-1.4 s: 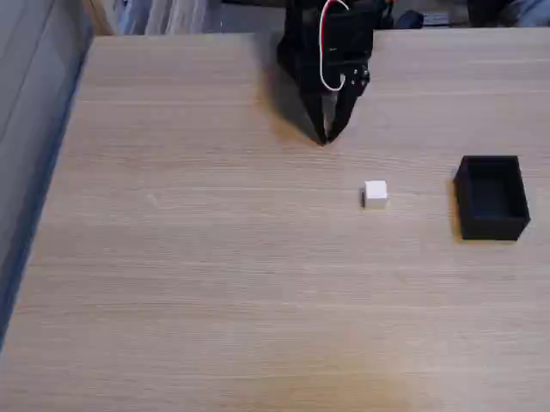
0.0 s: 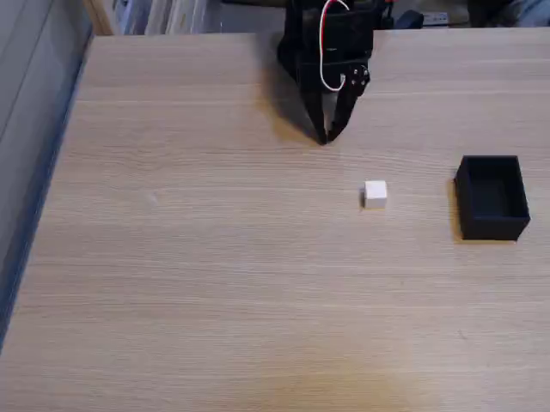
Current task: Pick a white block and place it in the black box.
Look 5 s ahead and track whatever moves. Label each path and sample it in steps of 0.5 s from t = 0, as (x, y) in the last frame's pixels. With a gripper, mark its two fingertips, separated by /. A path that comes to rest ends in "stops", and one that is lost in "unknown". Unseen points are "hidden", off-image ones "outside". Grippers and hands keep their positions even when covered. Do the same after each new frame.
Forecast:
white block: (376, 194) (376, 194) (376, 194) (376, 194) (376, 194) (376, 194) (376, 194) (376, 194) (382, 173) (406, 143) (486, 113)
gripper: (328, 140)/(328, 140) (327, 140)/(327, 140) (334, 115)/(349, 113) (348, 120)/(389, 118) (360, 156)/(402, 157) (363, 176)/(404, 178) (359, 192)/(401, 196) (357, 199)/(396, 202) (358, 196)/(372, 197) (390, 150)/(405, 147) (475, 111)/(488, 104)

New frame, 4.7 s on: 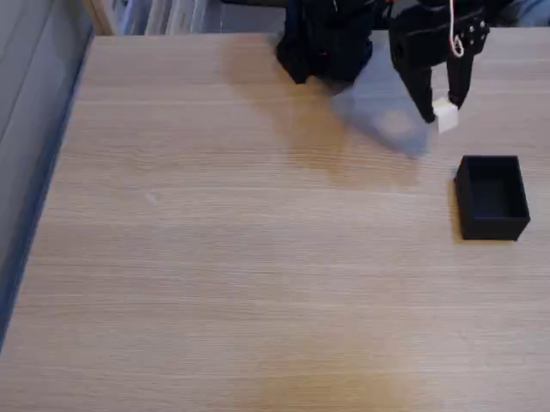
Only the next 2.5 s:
white block: (444, 115) (509, 115) (507, 160) (496, 188) (493, 194) (493, 194)
gripper: (432, 124)/(446, 118) (500, 124)/(514, 116) (497, 167)/(513, 161) (497, 171)/(511, 166) (417, 147)/(417, 147) (337, 145)/(337, 145)

